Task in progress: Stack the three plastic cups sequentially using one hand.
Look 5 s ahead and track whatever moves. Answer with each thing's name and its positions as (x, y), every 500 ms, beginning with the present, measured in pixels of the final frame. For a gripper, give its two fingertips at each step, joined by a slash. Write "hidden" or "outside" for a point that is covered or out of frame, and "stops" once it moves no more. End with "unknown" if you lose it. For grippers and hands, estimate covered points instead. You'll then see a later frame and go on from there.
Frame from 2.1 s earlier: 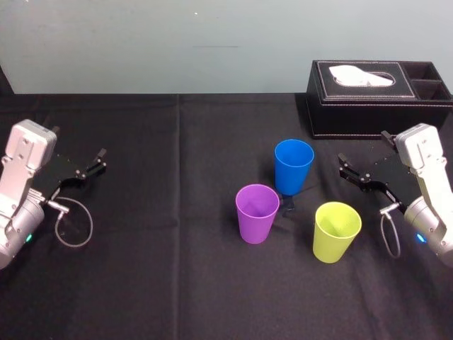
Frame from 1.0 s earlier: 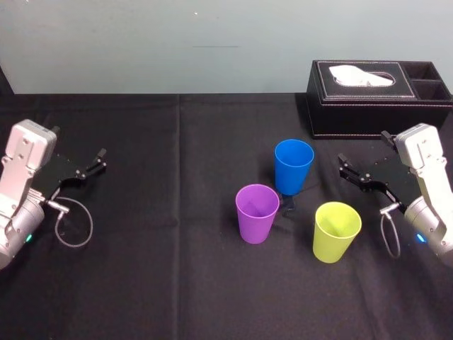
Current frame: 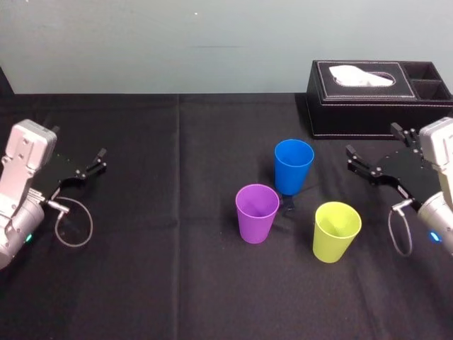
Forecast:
robot's right gripper: (348, 147)/(389, 127) (368, 179)/(411, 159) (365, 240)/(407, 220) (353, 253)/(394, 233) (330, 260)/(369, 237) (317, 249)/(357, 228) (315, 235)/(355, 217) (314, 232)/(354, 215) (313, 230)/(353, 213) (313, 230)/(352, 213) (317, 228)/(347, 215)

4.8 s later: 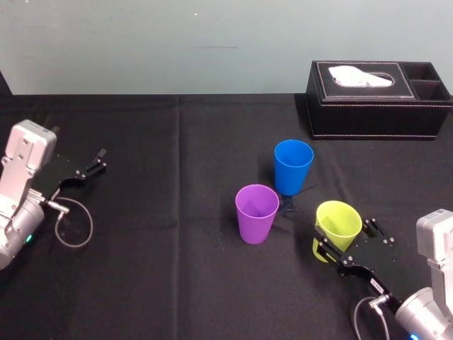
lime green plastic cup: (336, 230) (342, 223) (340, 181) (329, 135) (316, 130) (304, 124) (301, 132) (298, 140) (296, 146) (295, 152) (294, 158)
robot's right gripper: (316, 228)/(348, 215) (322, 221)/(353, 208) (321, 178)/(352, 167) (310, 131)/(340, 119) (296, 113)/(324, 103) (286, 119)/(314, 109) (282, 126)/(310, 116) (280, 136)/(307, 125) (279, 143)/(306, 131) (279, 144)/(308, 131) (276, 145)/(312, 130)

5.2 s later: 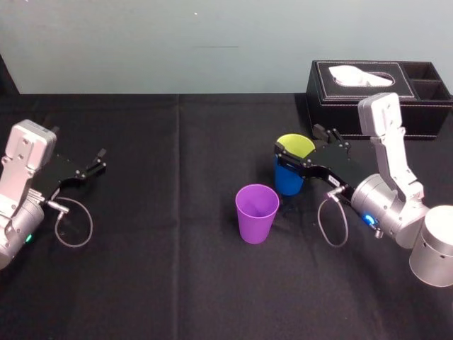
purple plastic cup: (256, 213) (256, 213) (256, 213) (256, 213) (256, 213) (254, 211) (252, 210) (251, 210) (251, 210) (252, 209) (254, 201)
robot's right gripper: (276, 145)/(312, 129) (277, 146)/(315, 127) (293, 198)/(329, 171) (276, 244)/(309, 216) (259, 239)/(292, 211) (247, 227)/(280, 201) (237, 215)/(269, 189) (231, 215)/(264, 189) (226, 209)/(260, 185) (229, 207)/(258, 186) (230, 203)/(255, 184)

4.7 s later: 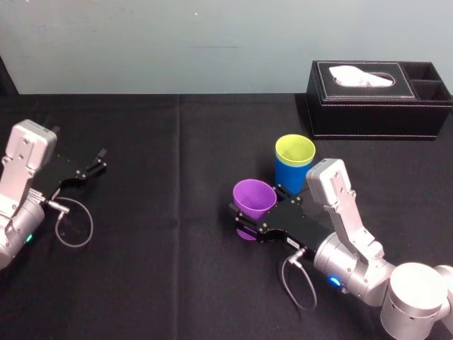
purple plastic cup: (253, 208) (255, 196) (279, 145) (298, 121) (301, 123) (299, 133) (298, 142) (297, 147) (297, 149) (295, 153) (294, 156)
robot's right gripper: (230, 206)/(256, 187) (232, 193)/(257, 174) (255, 141)/(282, 124) (276, 110)/(305, 95) (281, 111)/(309, 97) (278, 124)/(306, 110) (277, 135)/(304, 122) (276, 141)/(302, 127) (273, 143)/(307, 125) (273, 142)/(309, 123) (291, 129)/(330, 112)

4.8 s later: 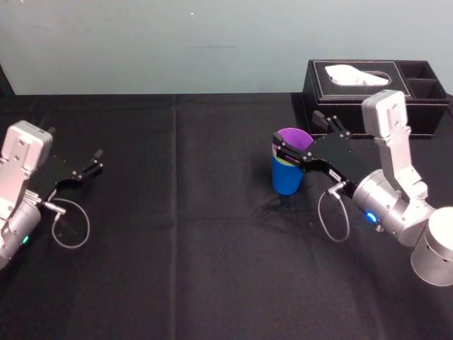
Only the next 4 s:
robot's right gripper: (278, 134)/(316, 116) (319, 130)/(361, 119) (341, 146)/(384, 138) (336, 154)/(378, 145) stops

